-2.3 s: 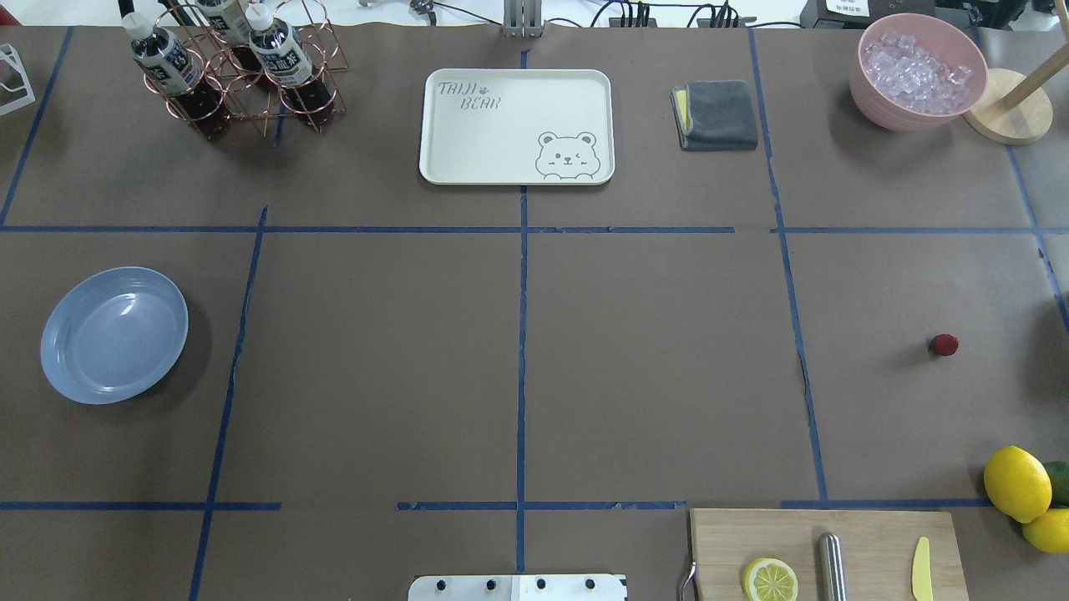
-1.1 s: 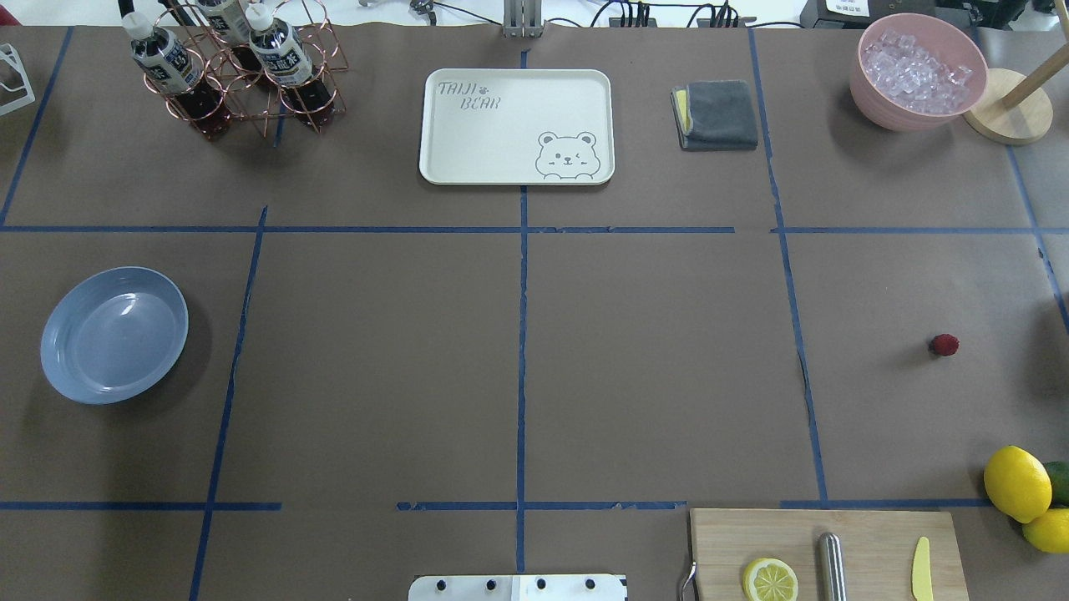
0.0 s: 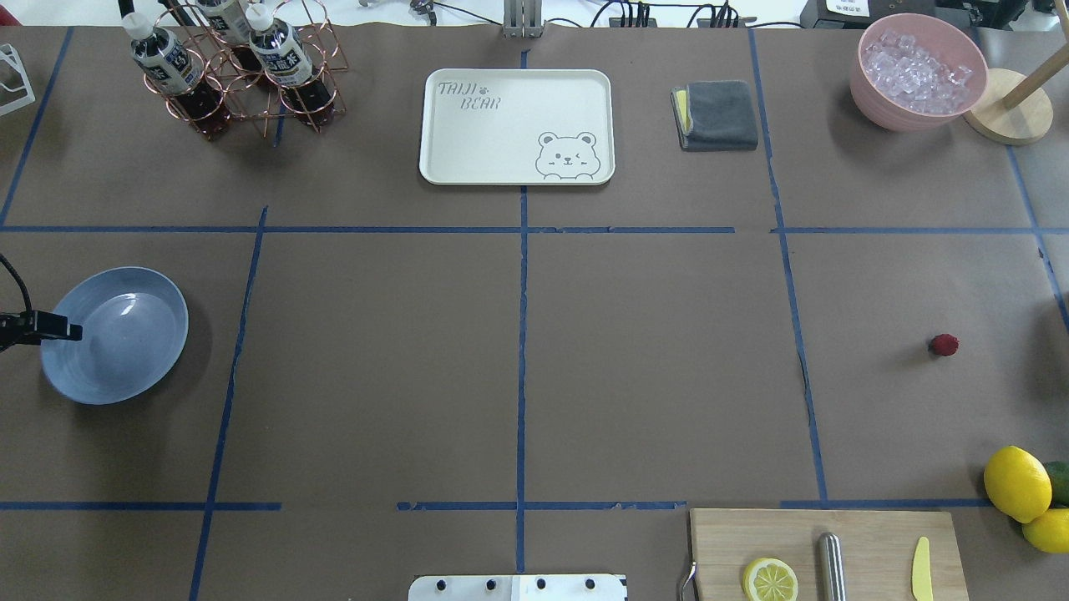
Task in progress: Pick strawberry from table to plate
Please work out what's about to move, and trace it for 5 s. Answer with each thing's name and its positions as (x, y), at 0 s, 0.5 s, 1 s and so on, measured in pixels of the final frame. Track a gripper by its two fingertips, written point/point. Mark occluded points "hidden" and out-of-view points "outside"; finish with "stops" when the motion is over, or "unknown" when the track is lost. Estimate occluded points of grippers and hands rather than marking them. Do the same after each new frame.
blue plate: (114, 336) (119, 345) (153, 310) (255, 308) (381, 320) (506, 333) (517, 343) stops
robot's left gripper: (44, 336)/(79, 332) (56, 340)/(60, 339) (65, 327)/(67, 326) (214, 244)/(216, 243) (402, 311)/(405, 310) (448, 356)/(451, 354) (428, 360)/(458, 344) (366, 308)/(426, 283) (278, 214)/(346, 193) (240, 186)/(311, 167) (231, 185)/(302, 168)
robot's right gripper: outside outside outside outside outside outside outside (1056, 222)/outside (952, 282)/(1012, 282) (922, 323)/(979, 321) (913, 335)/(967, 331)

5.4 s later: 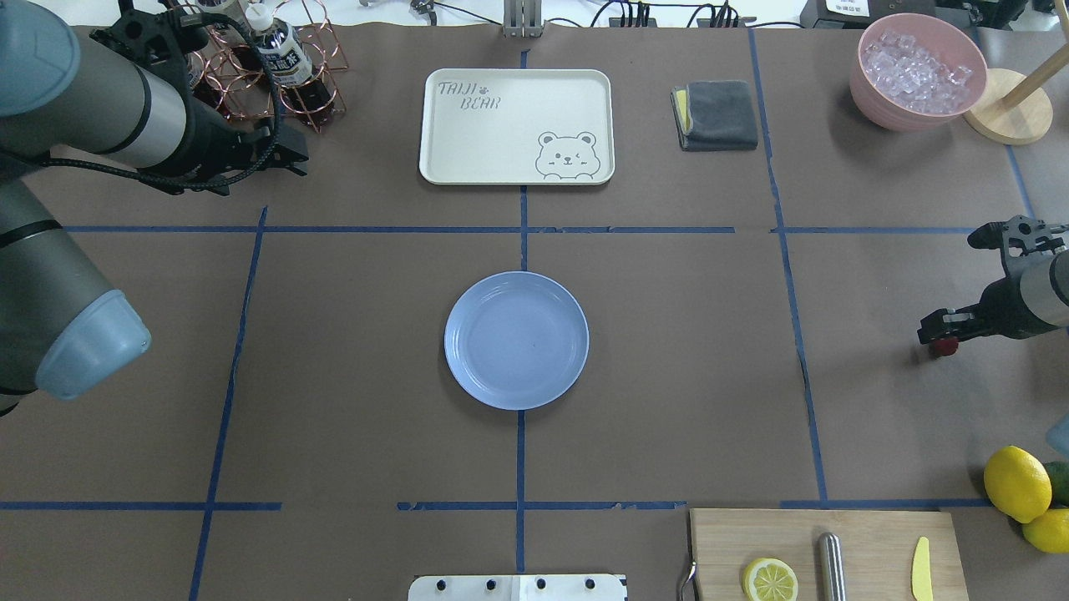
red strawberry: (944, 346) (923, 335) (900, 324) (763, 325) (627, 326) (517, 328) (520, 330) stops
robot's left gripper: (230, 186)/(301, 169) (229, 185)/(300, 169) (158, 166)/(232, 159) outside/(57, 168) outside outside outside outside outside outside outside
robot's right gripper: (916, 337)/(960, 334) (928, 339)/(946, 338) (888, 315)/(905, 313) (739, 261)/(759, 263) (571, 289)/(591, 292) (502, 319)/(521, 321) (500, 333)/(519, 335) (503, 324)/(525, 327) (492, 275)/(555, 287) (649, 225)/(721, 230) (867, 192)/(937, 180)

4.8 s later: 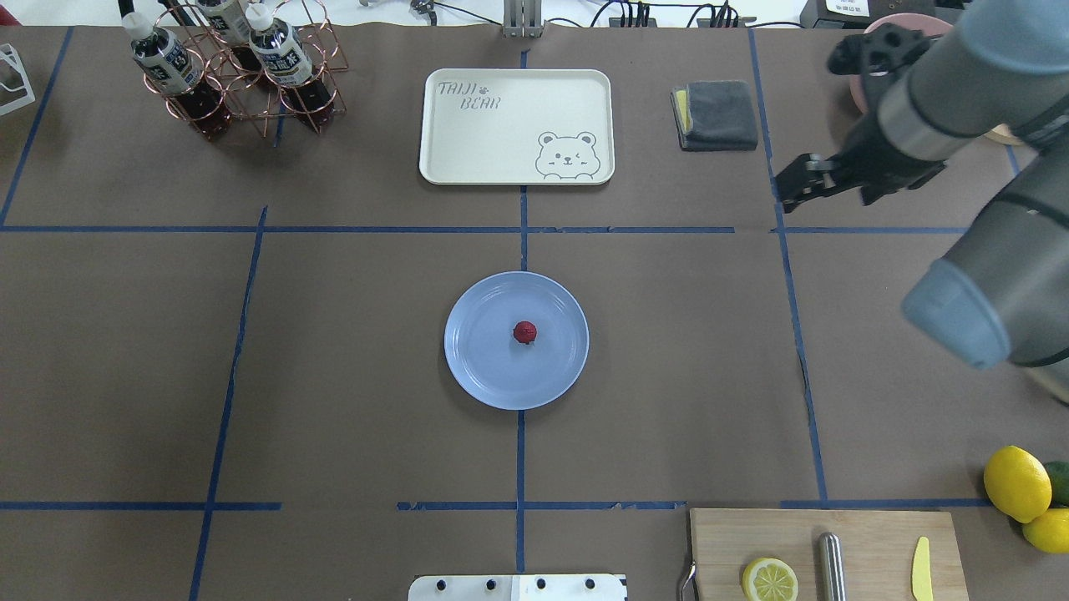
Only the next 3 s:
robot's right gripper: (781, 207)/(853, 200) (1001, 182)/(1065, 163) outside outside outside outside outside

